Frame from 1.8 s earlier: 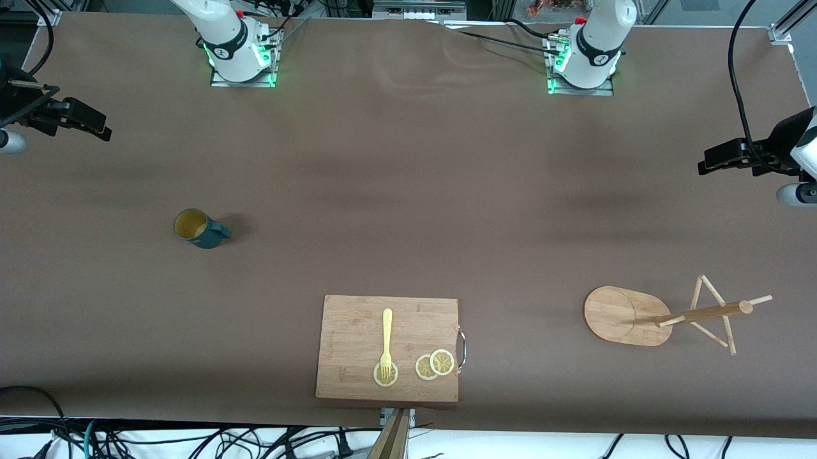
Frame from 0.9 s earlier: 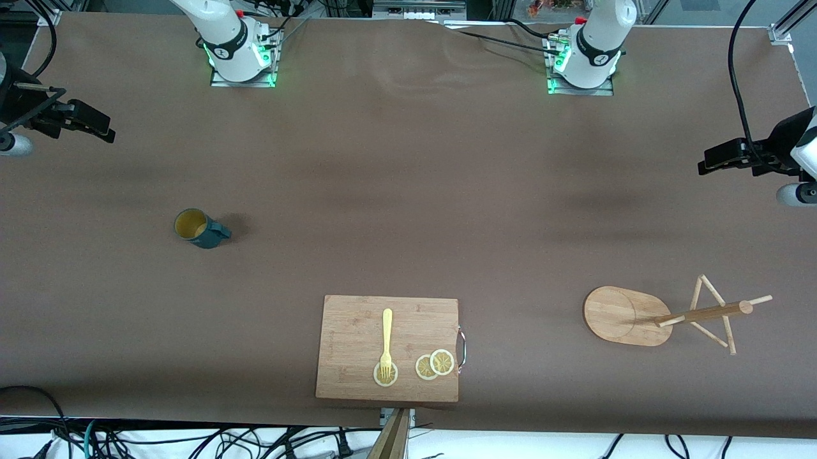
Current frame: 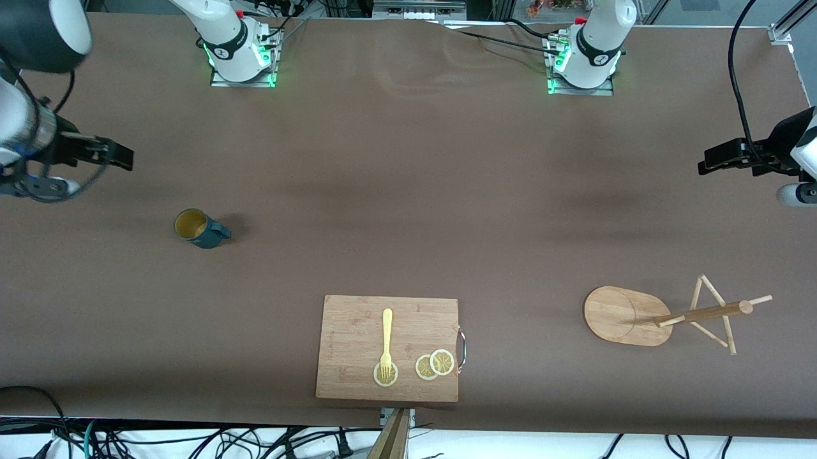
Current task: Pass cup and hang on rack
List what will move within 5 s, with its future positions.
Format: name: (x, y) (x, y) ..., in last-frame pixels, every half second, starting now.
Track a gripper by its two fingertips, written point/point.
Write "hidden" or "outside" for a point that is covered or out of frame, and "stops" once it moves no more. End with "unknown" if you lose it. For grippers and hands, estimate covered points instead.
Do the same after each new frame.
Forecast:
teal cup with yellow inside: (200, 228) (200, 228) (200, 228) (200, 228) (246, 225) (307, 221) (368, 216) (405, 223) (428, 231) stops
robot's left gripper: (701, 169)/(750, 169) (701, 169)/(750, 170) (701, 169)/(750, 170) (701, 169)/(750, 170) (701, 169)/(750, 170) (701, 169)/(750, 170) (702, 169)/(750, 170) (702, 169)/(751, 170) (700, 171)/(749, 171) (681, 174)/(729, 177) (628, 178)/(674, 186)
robot's right gripper: (78, 162)/(129, 166) (108, 199)/(153, 202) (151, 219)/(188, 221) (174, 228)/(198, 229) (182, 234)/(184, 235) (213, 224)/(215, 224) (331, 210)/(333, 211) (408, 227)/(411, 228) (398, 233)/(419, 238) (313, 230)/(354, 235) (174, 239)/(214, 233)

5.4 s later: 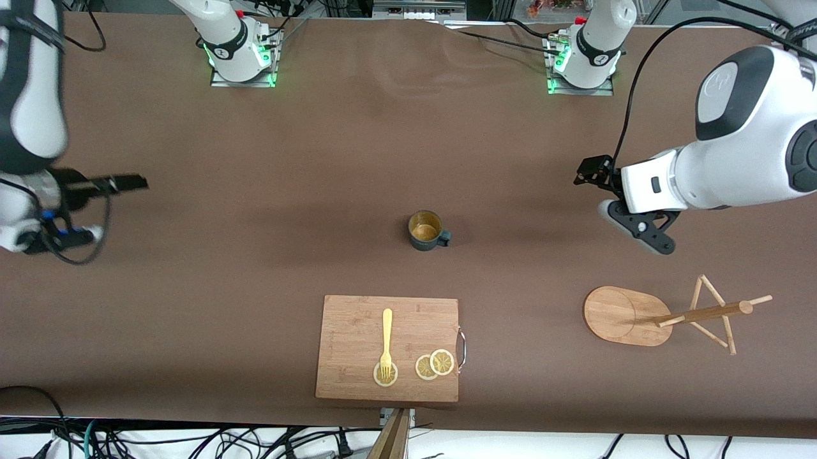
teal cup with yellow inside: (428, 231) (428, 231) (428, 231) (428, 231) (428, 231) (428, 231) (428, 231) (428, 231) (429, 233) (434, 239) (457, 244)
robot's left gripper: (578, 180)/(612, 207) (548, 204)/(561, 243) (519, 224)/(520, 262) (494, 228)/(492, 263) (476, 226)/(473, 260) (459, 227)/(458, 260) (447, 221)/(446, 253) (442, 218)/(441, 251) (436, 221)/(436, 244) (438, 232)/(438, 239) (466, 238)/(466, 245)
robot's right gripper: (102, 188)/(143, 181) (56, 148)/(105, 141) (14, 187)/(70, 183) (42, 144)/(93, 146) (59, 155)/(108, 157) (60, 167)/(109, 168) (59, 175)/(109, 176) stops

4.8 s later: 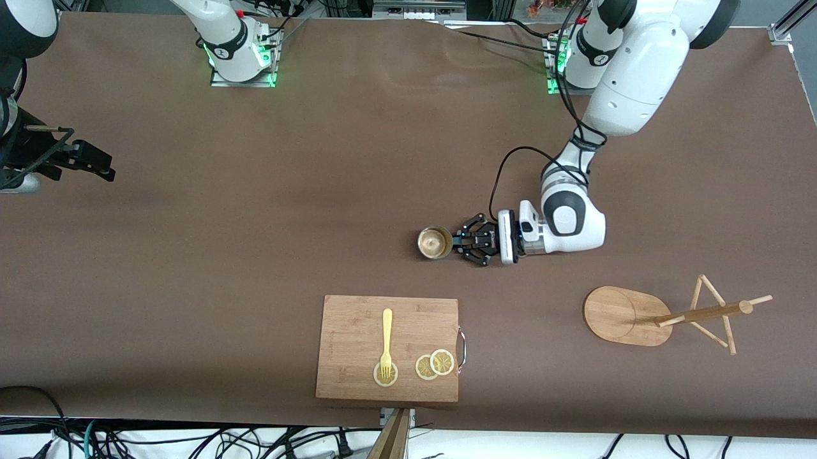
teal cup with yellow inside: (437, 242) (487, 239) (561, 220) (620, 226) (674, 248) (685, 266) (694, 274) (700, 278) (696, 283) stops
robot's left gripper: (448, 239)/(448, 246) (499, 227)/(500, 236) (577, 204)/(575, 211) (631, 202)/(627, 207) (685, 222)/(678, 224) (691, 241)/(683, 241) (696, 247)/(687, 248) (707, 251)/(698, 252) (701, 255)/(692, 256) (705, 248)/(675, 252) (689, 208)/(666, 213)
robot's right gripper: (61, 176)/(110, 177) (61, 176)/(110, 177) (61, 176)/(110, 177) (61, 176)/(110, 177) (61, 176)/(110, 177) (61, 176)/(110, 177) (61, 176)/(111, 177) (69, 173)/(117, 174) (79, 155)/(125, 155) (65, 148)/(114, 148) (48, 141)/(99, 142)

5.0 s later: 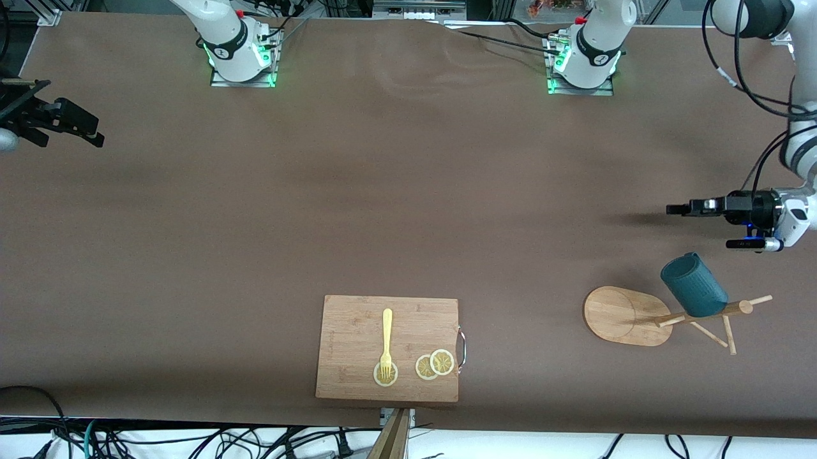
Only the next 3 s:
robot's left gripper: (689, 205)/(667, 209) (697, 163)/(695, 175) (691, 175)/(712, 185) (697, 188)/(740, 199) (721, 179)/(769, 188) (705, 155)/(755, 160) (700, 156)/(752, 161)

